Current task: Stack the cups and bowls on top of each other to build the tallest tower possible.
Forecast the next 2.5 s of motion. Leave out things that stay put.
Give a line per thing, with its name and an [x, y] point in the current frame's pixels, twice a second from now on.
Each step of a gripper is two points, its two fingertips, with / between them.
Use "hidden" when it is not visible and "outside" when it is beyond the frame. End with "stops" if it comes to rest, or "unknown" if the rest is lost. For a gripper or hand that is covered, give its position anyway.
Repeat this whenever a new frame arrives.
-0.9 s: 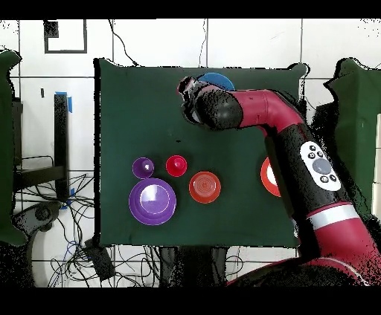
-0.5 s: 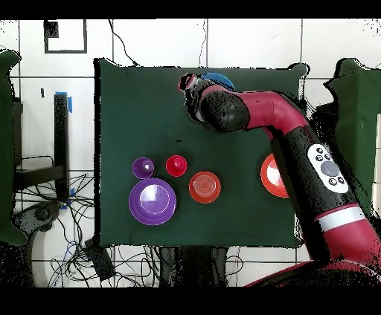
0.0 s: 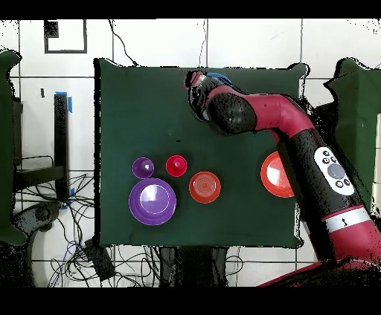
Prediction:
robot gripper: [202, 111]/[204, 97] [198, 112]/[199, 98] [193, 113]/[194, 99] [199, 116]/[200, 102] [203, 117]/[204, 103] [204, 116]/[204, 103]

